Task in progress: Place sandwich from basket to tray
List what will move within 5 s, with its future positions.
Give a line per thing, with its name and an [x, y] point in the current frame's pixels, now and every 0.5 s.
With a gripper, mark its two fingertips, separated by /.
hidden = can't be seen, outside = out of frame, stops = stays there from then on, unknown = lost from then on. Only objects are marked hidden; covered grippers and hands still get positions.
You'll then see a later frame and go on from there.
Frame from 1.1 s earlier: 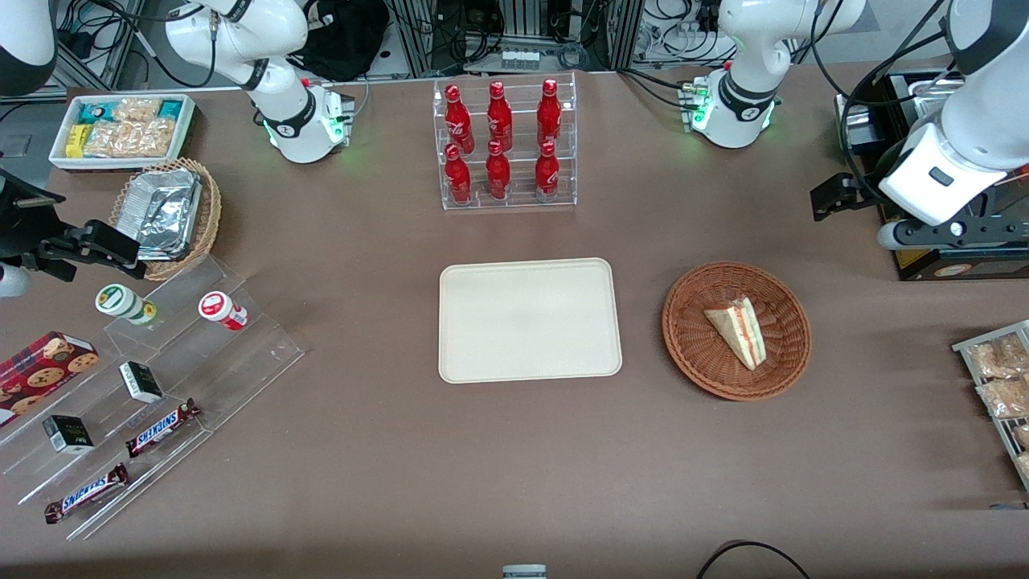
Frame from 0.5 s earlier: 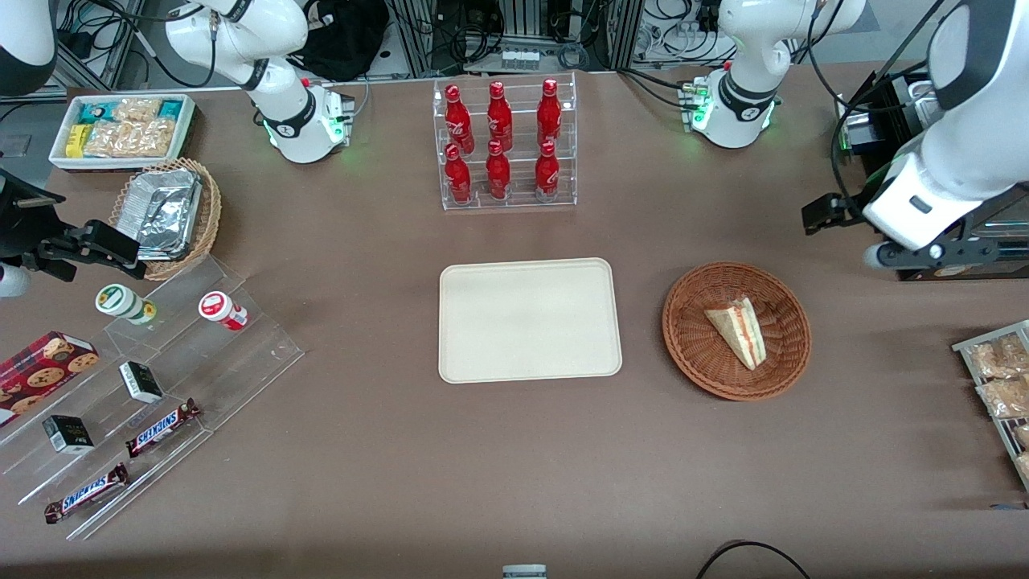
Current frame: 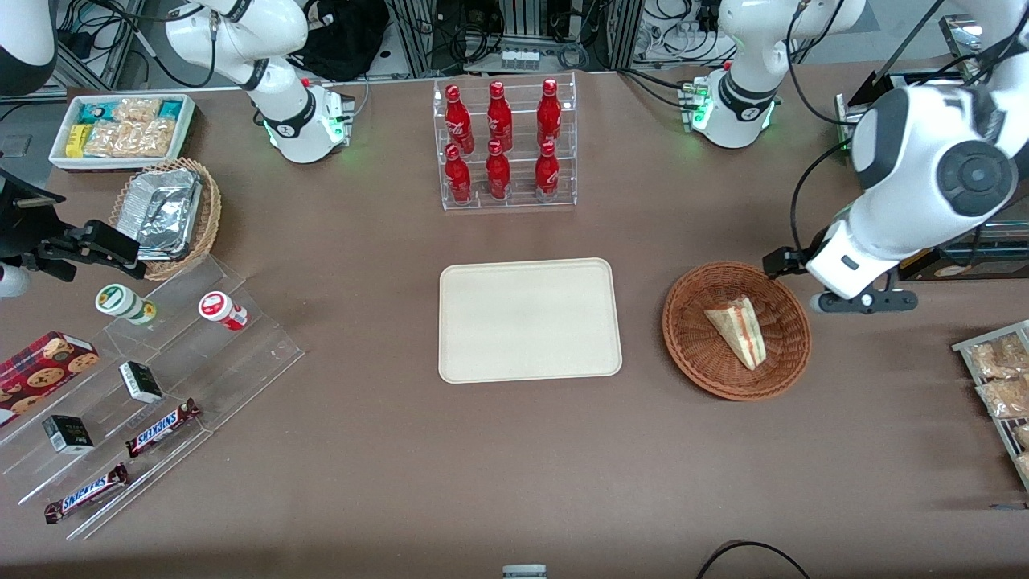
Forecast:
triangular sandwich: [738, 330] [738, 330] [738, 330] [738, 333] [740, 335] [740, 337] [732, 325] [678, 324] [623, 324] [570, 323] [552, 325]
gripper: [772, 274]/[827, 272] [748, 296]/[796, 293] [734, 307]/[775, 292] [724, 315]/[759, 293] [723, 324]/[755, 303] [736, 326]/[746, 319] [733, 312]/[741, 307] [695, 303]/[702, 302] [630, 300]/[636, 299] [565, 303]/[570, 302] [536, 309]/[542, 308]

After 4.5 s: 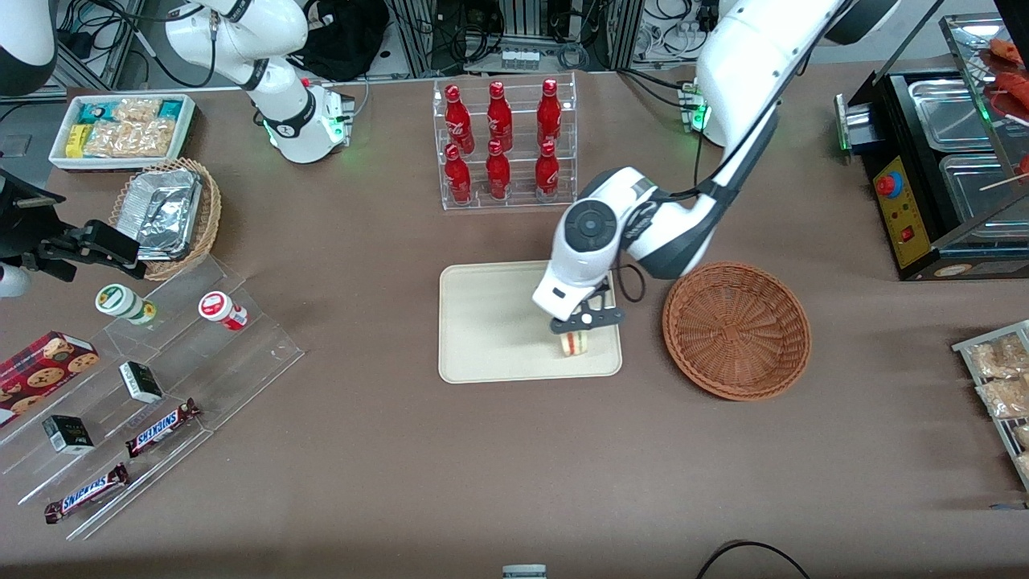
triangular sandwich: [571, 323] [552, 325] [536, 326] [527, 322] stops
gripper: [567, 303]/[573, 302] [536, 308]/[542, 307] [530, 307]/[536, 306] [523, 305]/[528, 304] [512, 305]/[534, 302] [506, 299]/[552, 291] [568, 313]/[617, 302] [653, 324]/[704, 311] [714, 299]/[768, 289] [778, 234]/[837, 232] [855, 191]/[921, 194]

